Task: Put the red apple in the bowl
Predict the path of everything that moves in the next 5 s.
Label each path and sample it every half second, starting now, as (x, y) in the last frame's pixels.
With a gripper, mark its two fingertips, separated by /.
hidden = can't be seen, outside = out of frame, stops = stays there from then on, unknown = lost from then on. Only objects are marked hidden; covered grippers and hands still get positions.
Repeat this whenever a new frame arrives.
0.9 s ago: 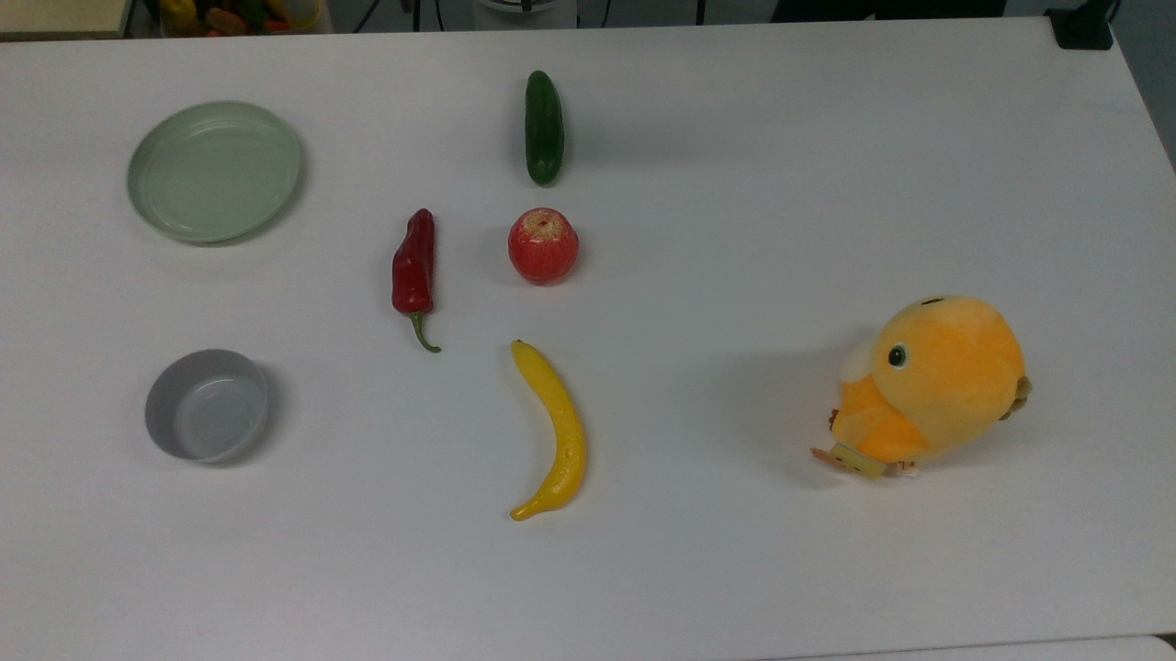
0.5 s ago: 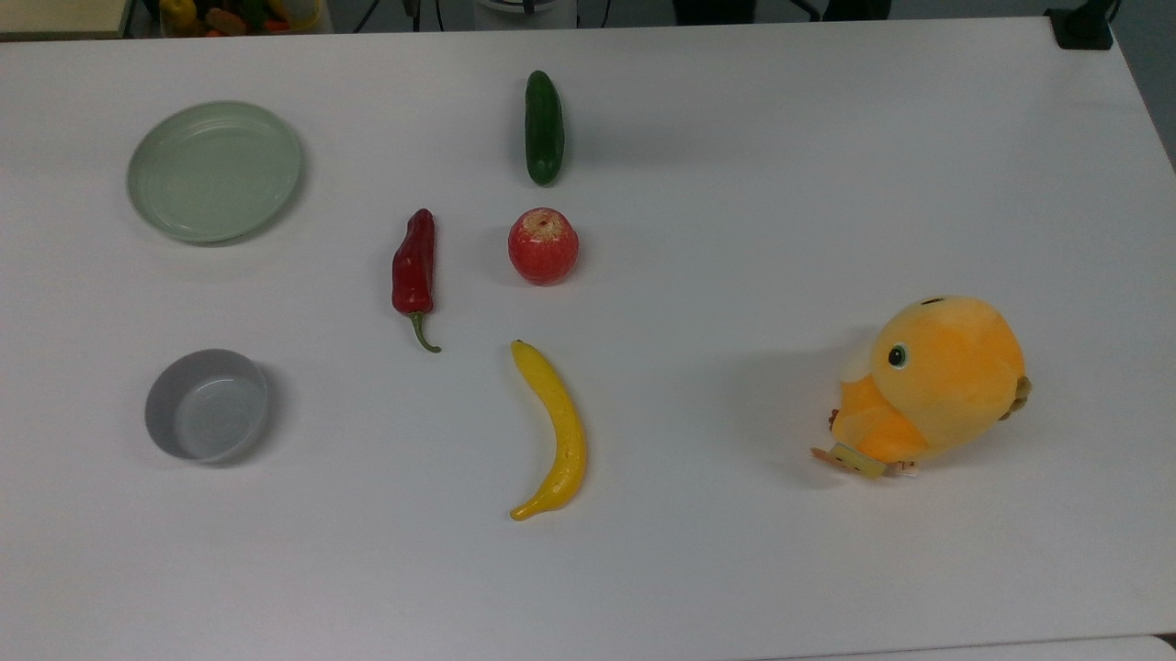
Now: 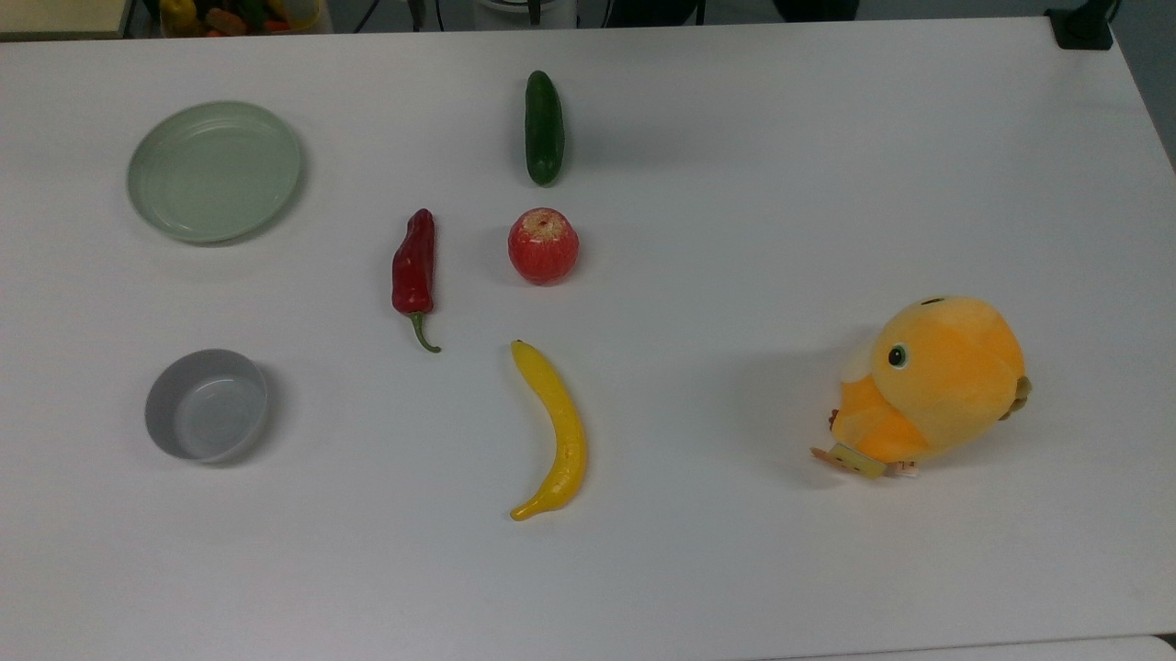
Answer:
red apple: (544, 246) (544, 246) (544, 246) (544, 246) (544, 246) (544, 246) (546, 246) (549, 245) (530, 238) (465, 228) (383, 235)
gripper: (425, 23)/(529, 22) (447, 59)/(544, 52) (469, 115)/(559, 107) (477, 177)/(562, 171) (498, 231)/(579, 225) (513, 245)/(591, 238) (508, 250)/(583, 243) (518, 253)/(578, 246) (512, 241)/(574, 235) (455, 222)/(524, 221) (343, 230)/(418, 235)

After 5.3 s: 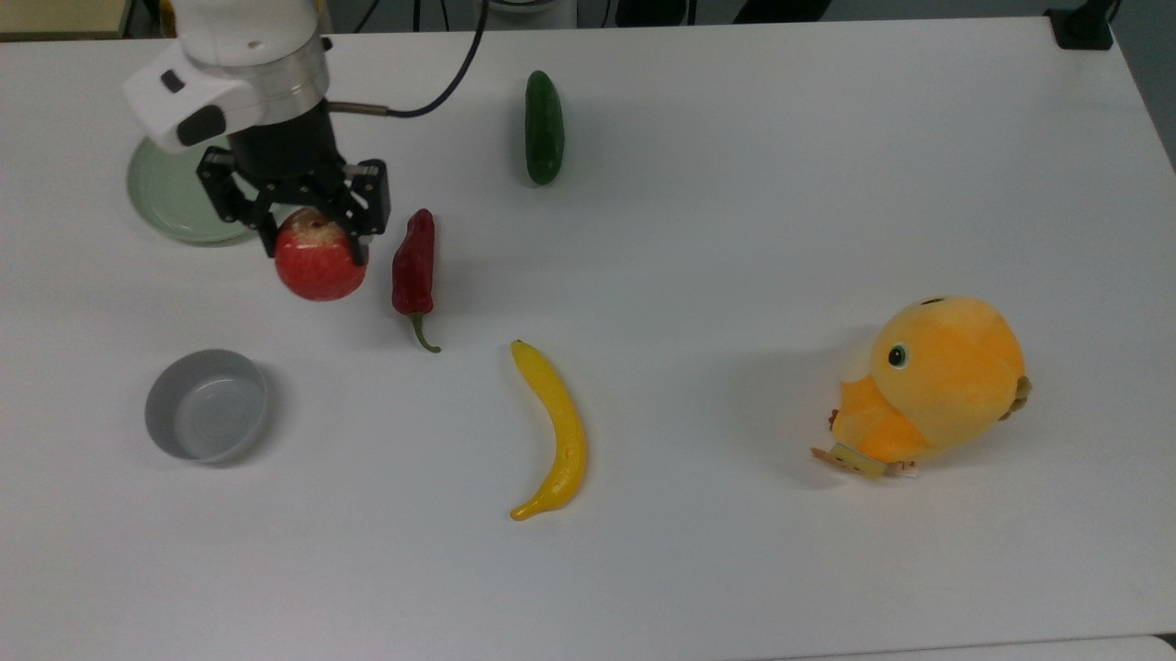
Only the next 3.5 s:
red apple: (320, 255) (255, 325) (216, 376) (201, 388) (202, 392) stops
gripper: (280, 250)/(357, 257) (202, 317)/(276, 327) (175, 374)/(245, 387) (159, 376)/(228, 389) (154, 374)/(238, 390) (122, 350)/(218, 368) (173, 115)/(285, 126) outside

